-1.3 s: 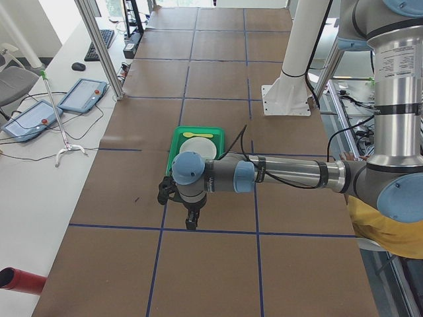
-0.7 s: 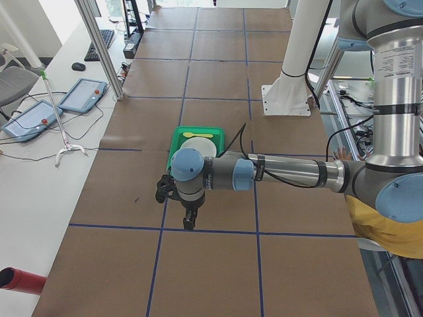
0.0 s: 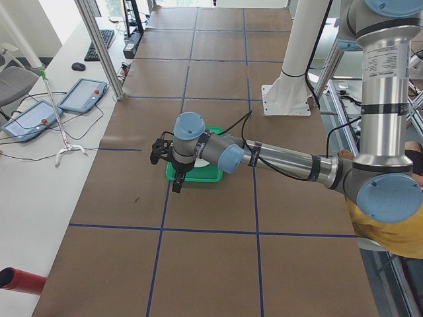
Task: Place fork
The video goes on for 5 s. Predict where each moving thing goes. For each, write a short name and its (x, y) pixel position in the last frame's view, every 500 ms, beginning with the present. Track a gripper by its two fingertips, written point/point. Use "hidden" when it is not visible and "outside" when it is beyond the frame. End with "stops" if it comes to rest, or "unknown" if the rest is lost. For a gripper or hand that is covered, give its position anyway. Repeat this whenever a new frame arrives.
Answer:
pale plastic fork: hidden hidden (197, 158) (197, 158) (197, 158) (197, 158) (197, 155) (195, 157) (193, 167) (192, 171) (192, 172)
black robot gripper: (176, 193)/(177, 190) (185, 178)/(186, 175) (194, 164)/(195, 161) (199, 161)/(199, 158) (201, 163)/(202, 160) (202, 162)/(203, 160) (202, 159)/(202, 157) (200, 161)/(201, 159) (199, 171)/(199, 169) (198, 175)/(199, 172) (198, 176)/(198, 173)

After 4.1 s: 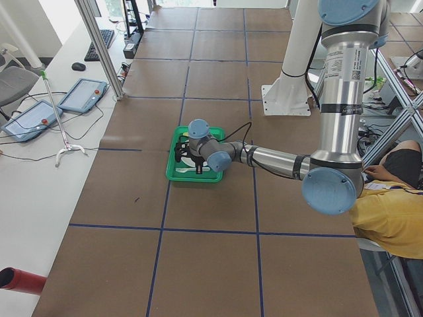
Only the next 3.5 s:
black robot gripper: (199, 174)/(199, 172) (198, 175)/(198, 173) (198, 176)/(198, 174) (196, 180)/(197, 178) (189, 204)/(190, 201) (186, 223)/(187, 219) (189, 234)/(190, 231) (191, 241)/(192, 237)

